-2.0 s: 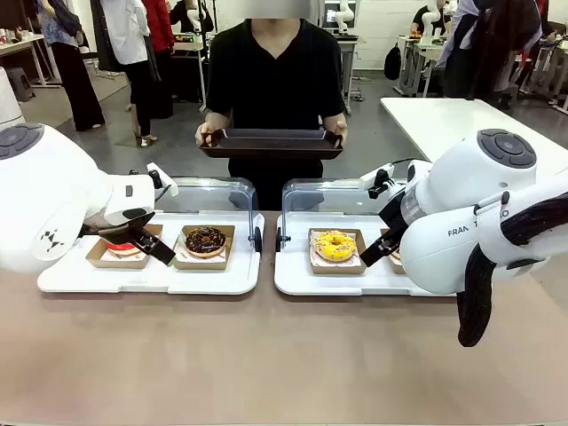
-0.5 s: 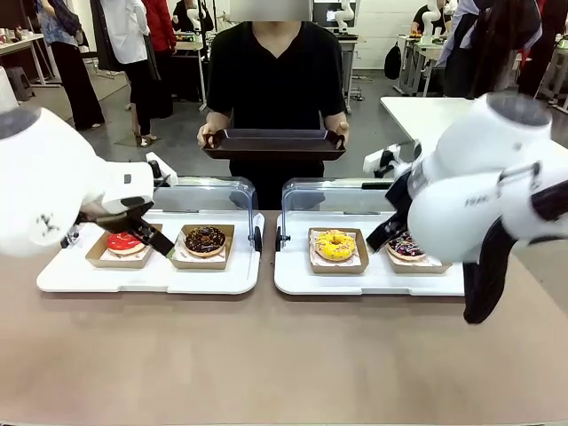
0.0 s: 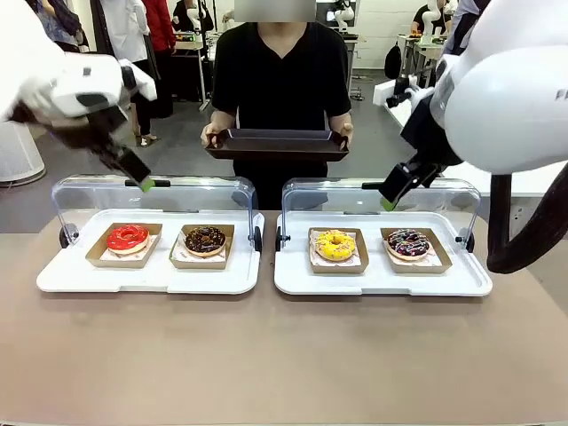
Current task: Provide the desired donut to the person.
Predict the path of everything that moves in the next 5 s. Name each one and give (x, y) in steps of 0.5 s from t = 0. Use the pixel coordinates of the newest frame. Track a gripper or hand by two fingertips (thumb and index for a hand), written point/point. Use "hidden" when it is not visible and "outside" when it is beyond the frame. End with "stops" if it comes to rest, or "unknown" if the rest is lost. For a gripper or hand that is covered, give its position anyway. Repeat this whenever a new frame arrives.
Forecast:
hand on the left: (214, 141)/(205, 146) (217, 141)/(208, 146) (215, 140)/(206, 146) (211, 141)/(202, 147) (212, 140)/(203, 147) (214, 139)/(204, 146) (186, 101)/(177, 87) (180, 97)/(173, 94) (191, 128)/(186, 149) (191, 140)/(188, 171) (190, 141)/(188, 171)
hand on the right: (343, 142)/(350, 146) (345, 143)/(352, 146) (343, 143)/(351, 146) (339, 144)/(348, 147) (339, 143)/(348, 148) (341, 144)/(351, 149) (343, 144)/(353, 148) (340, 143)/(350, 147) (337, 142)/(345, 146) (332, 142)/(339, 147) (330, 143)/(338, 148)
robot's left gripper: (149, 193)/(119, 171) (146, 181)/(115, 160) (134, 176)/(113, 159) (54, 149)/(65, 140) (3, 155)/(18, 138) outside/(9, 147) outside/(7, 147) outside/(7, 147) outside/(7, 147) outside/(8, 148) (54, 216)/(76, 185)
robot's right gripper: (421, 187)/(386, 208) (422, 181)/(386, 203) (438, 174)/(410, 189) (491, 166)/(487, 177) (525, 169)/(530, 181) (535, 179)/(541, 193) stops

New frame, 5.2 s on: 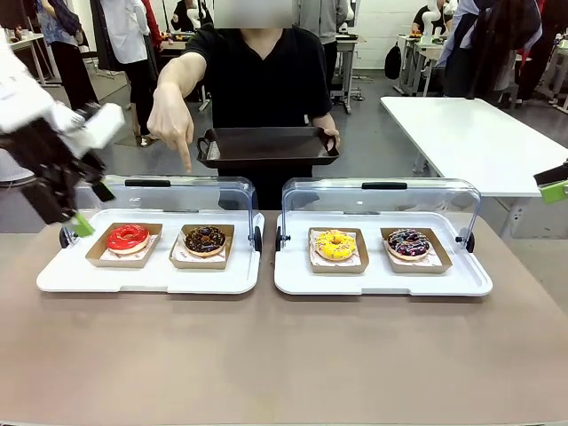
dark serving tray with handles: (268, 147) (274, 146) (280, 146) (283, 145) stops
hand on the left: (190, 141)/(189, 171) (194, 141)/(193, 171) (199, 141)/(196, 170) (201, 142)/(197, 171) (201, 144)/(196, 173) (202, 144)/(198, 173) (203, 144)/(199, 173) (203, 144)/(200, 174) (203, 144)/(201, 174) (205, 140)/(199, 162) (209, 134)/(197, 141)
hand on the right: (329, 144)/(337, 148) (337, 142)/(345, 147) (343, 143)/(352, 147) (347, 143)/(355, 146) (348, 143)/(356, 146) stops
robot's left gripper: (91, 237)/(113, 204) (139, 264)/(153, 233) (144, 264)/(157, 233) (144, 265)/(157, 234) (155, 274)/(170, 244) (168, 271)/(180, 244) (170, 272)/(181, 245) (171, 274)/(181, 247) (178, 267)/(181, 261) (179, 267)/(181, 260) (182, 262)/(182, 262)

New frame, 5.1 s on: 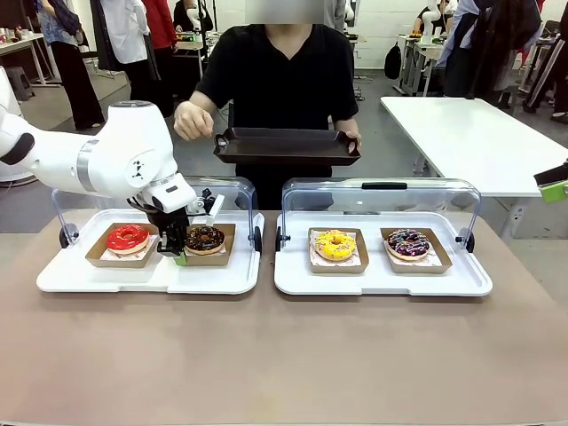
chocolate sprinkle donut in paper box: (204, 244) (190, 229) (173, 196) (173, 180) (174, 180) (177, 165) (187, 130) (203, 134) (205, 139) (205, 144) (206, 149)
dark serving tray with handles: (287, 146) (285, 147) (284, 145) (280, 142) (272, 147) (266, 159) (261, 162) stops
hand on the left: (209, 133)/(197, 137) (207, 136)/(199, 146) (219, 138)/(209, 145) (213, 135)/(202, 143) (197, 141)/(187, 148) (183, 152)/(174, 158) (178, 158)/(169, 162) (175, 157)/(166, 160) stops
hand on the right: (351, 146)/(359, 149) (351, 144)/(359, 149) (351, 142)/(362, 147) (351, 137)/(362, 144) (349, 141)/(360, 149) (348, 154)/(359, 162) (347, 157)/(358, 164) (346, 156)/(357, 161) stops
robot's left gripper: (182, 262)/(182, 261) (166, 248)/(166, 248) (131, 209)/(132, 208) (134, 193)/(134, 193) (135, 191)/(135, 190) (135, 190)/(135, 190) (148, 143)/(148, 143) (174, 142)/(174, 142) (178, 147)/(178, 147) (181, 151)/(182, 150) (178, 157)/(188, 142)

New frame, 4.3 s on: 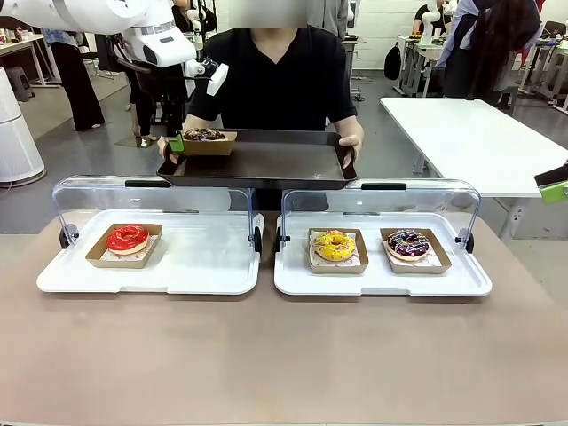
chocolate sprinkle donut in paper box: (205, 142) (206, 147) (207, 153) (205, 154) (204, 152) (208, 144) (222, 140) (234, 144) stops
dark serving tray with handles: (257, 160) (257, 160) (257, 161) (254, 161) (253, 158) (256, 150) (267, 146) (276, 149) stops
hand on the left: (174, 155)/(164, 159) (174, 155)/(164, 159) (173, 154)/(163, 159) (171, 155)/(161, 160) (170, 152)/(160, 158) (175, 145)/(165, 151) (195, 142)/(185, 149) (209, 145)/(200, 151) stops
hand on the right: (344, 154)/(356, 160) (343, 154)/(355, 159) (343, 154)/(354, 159) (339, 154)/(351, 159) (337, 151)/(349, 156) (337, 145)/(348, 150) (340, 141)/(350, 147) stops
robot's left gripper: (179, 148)/(179, 148) (183, 152)/(185, 150) (181, 156)/(186, 148) (177, 157)/(188, 140) (176, 152)/(188, 133) (98, 192)/(121, 165) (65, 223)/(87, 192) (68, 223)/(92, 193) (18, 183)/(60, 161) outside/(8, 147) outside

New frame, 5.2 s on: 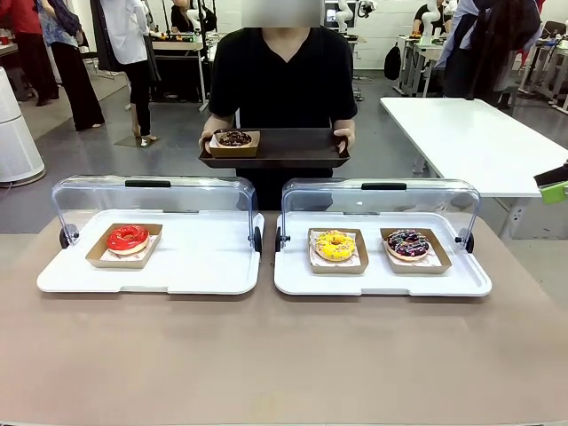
chocolate sprinkle donut in paper box: (233, 143) (229, 140) (228, 140) (224, 140) (220, 141) (215, 143) (212, 144) (214, 145) (220, 144) (223, 144) (225, 144)
dark serving tray with handles: (274, 148) (270, 146) (269, 146) (264, 145) (259, 146) (255, 147) (252, 149) (254, 150) (260, 149) stops
hand on the left: (209, 144)/(201, 149) (204, 143)/(198, 147) (204, 143)/(198, 147) (200, 143)/(195, 147) (196, 143)/(190, 148) (190, 145)/(185, 149) (186, 146)/(181, 150) (188, 147)/(183, 152) (194, 146)/(189, 150) (197, 145)/(192, 150) (199, 144)/(194, 149)
hand on the right: (341, 144)/(351, 148) (343, 144)/(349, 152) (381, 87)/(380, 94) (416, 125)/(421, 146) (432, 147)/(441, 176) (426, 146)/(437, 176) (422, 146)/(434, 176) (422, 145)/(432, 176) stops
robot's right gripper: (538, 183)/(543, 196) (538, 183)/(543, 196) (538, 183)/(543, 196) (538, 183)/(543, 196) (538, 183)/(543, 196) (526, 180)/(531, 198) (476, 177)/(489, 208) (472, 206)/(489, 240) (469, 207)/(485, 240) (466, 211)/(482, 245) (455, 240)/(467, 274)

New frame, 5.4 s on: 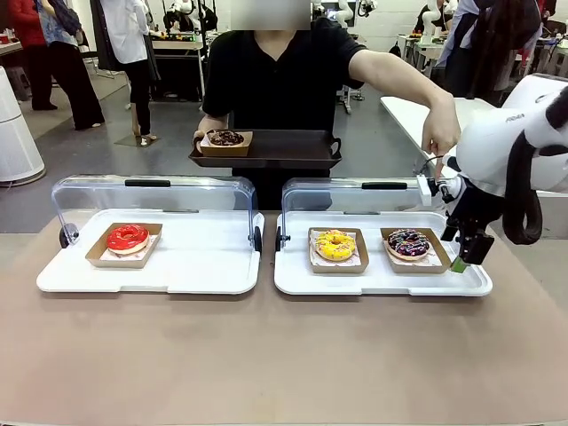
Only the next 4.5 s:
white-drizzled dark donut in paper box: (414, 249) (414, 249) (414, 249) (414, 249) (414, 249) (414, 249) (414, 249) (414, 250) (420, 249) (428, 246)
hand on the right: (427, 149)/(437, 178) (426, 149)/(436, 178) (424, 149)/(433, 177) (420, 149)/(430, 176) (419, 148)/(429, 175) (418, 147)/(428, 174) (413, 144)/(419, 168) (379, 141)/(383, 159) (350, 142)/(356, 154) (338, 146)/(346, 154)
robot's right gripper: (448, 241)/(457, 270) (445, 239)/(454, 267) (441, 237)/(450, 265) (433, 248)/(441, 277) (435, 252)/(442, 280) (438, 251)/(445, 279) (438, 268)/(440, 274) (437, 270)/(438, 273) (436, 271)/(437, 271) (450, 267)/(450, 267)

